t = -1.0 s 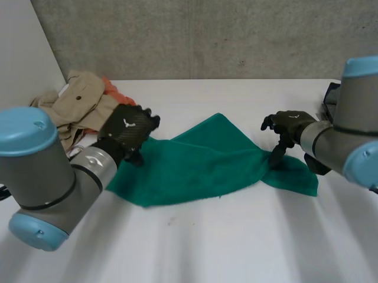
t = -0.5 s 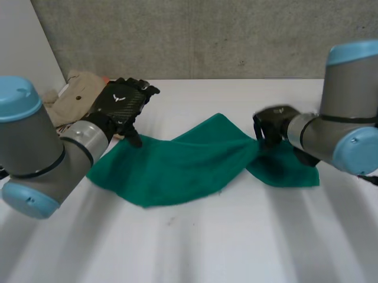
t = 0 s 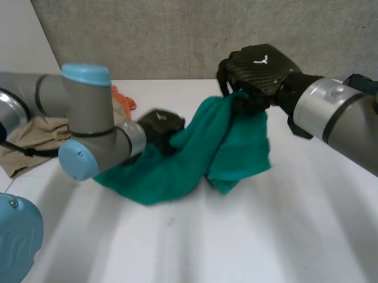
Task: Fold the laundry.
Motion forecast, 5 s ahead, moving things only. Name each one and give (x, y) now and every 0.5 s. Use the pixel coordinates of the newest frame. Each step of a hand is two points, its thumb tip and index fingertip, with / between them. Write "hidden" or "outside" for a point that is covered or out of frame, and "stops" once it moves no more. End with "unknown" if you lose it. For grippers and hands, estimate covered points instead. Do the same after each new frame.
green towel: (190, 154) (192, 87) (196, 139) (197, 160) (191, 160) (180, 161) (184, 164) (181, 165) (194, 104) (218, 40) (210, 104)
left robot hand: (171, 152)/(182, 127) (155, 100)/(164, 74) (119, 136)/(136, 103) (113, 161)/(129, 135) (105, 149)/(119, 131) (84, 114)/(97, 103) (102, 106)/(109, 93) (92, 119)/(99, 108) (95, 120)/(102, 110) outside (108, 147)/(118, 131)
right robot hand: (235, 108)/(226, 96) (245, 99)/(232, 81) (268, 162)/(250, 128) (273, 187)/(258, 162) (291, 166)/(281, 154) (326, 131)/(316, 125) (282, 187)/(265, 153) (278, 221)/(258, 193) (280, 180)/(265, 162) outside (308, 167)/(300, 151)

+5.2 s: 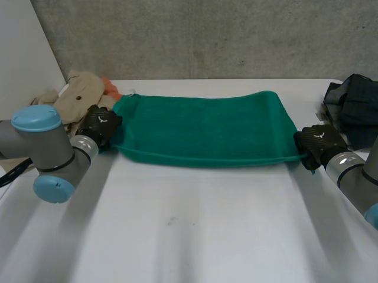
green towel: (207, 130) (208, 131) (210, 132) (212, 134) (215, 135) (215, 136) (214, 139) (213, 142) (213, 145) (213, 149) (212, 155)
left robot hand: (108, 147)/(118, 131) (114, 153)/(126, 136) (120, 159)/(133, 140) (123, 168)/(140, 142) (126, 176)/(146, 145) (131, 166)/(145, 147) (122, 164)/(134, 148) (107, 174)/(122, 155) (106, 174)/(120, 156) (99, 180)/(114, 165) (86, 197)/(103, 182)
right robot hand: (308, 167)/(300, 151) (309, 167)/(301, 151) (311, 166)/(302, 151) (319, 158)/(310, 145) (327, 150)/(318, 140) (320, 149)/(311, 137) (326, 153)/(315, 144) (330, 160)/(317, 150) (322, 168)/(309, 157) (329, 181)/(315, 168) (343, 195)/(325, 181)

